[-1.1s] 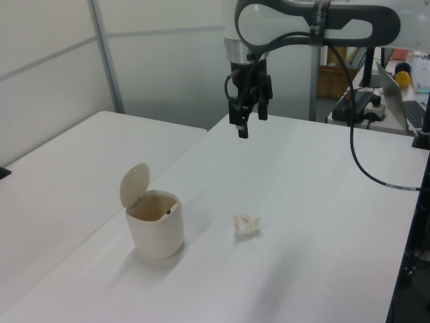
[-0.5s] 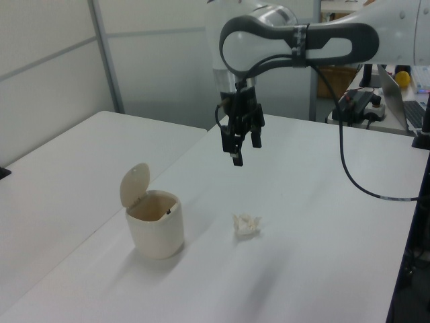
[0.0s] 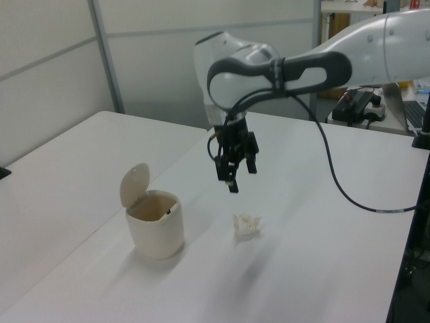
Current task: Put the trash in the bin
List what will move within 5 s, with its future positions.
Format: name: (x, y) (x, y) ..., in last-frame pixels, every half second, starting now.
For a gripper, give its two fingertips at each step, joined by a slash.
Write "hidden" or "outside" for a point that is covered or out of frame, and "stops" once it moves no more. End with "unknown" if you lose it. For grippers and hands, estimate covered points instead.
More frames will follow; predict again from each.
crumpled white paper: (246, 225) (246, 225) (246, 225) (236, 217) (232, 215) (204, 189) (166, 180) hidden hidden hidden hidden
gripper: (252, 174)/(235, 192) (242, 199)/(223, 218) (237, 217)/(225, 230) (234, 222)/(232, 223) (229, 214)/(229, 214) (202, 186)/(202, 187) (150, 179)/(149, 179) (152, 182)/(141, 192) (207, 155)/(187, 173) (254, 120)/(233, 138) (263, 121)/(241, 139)

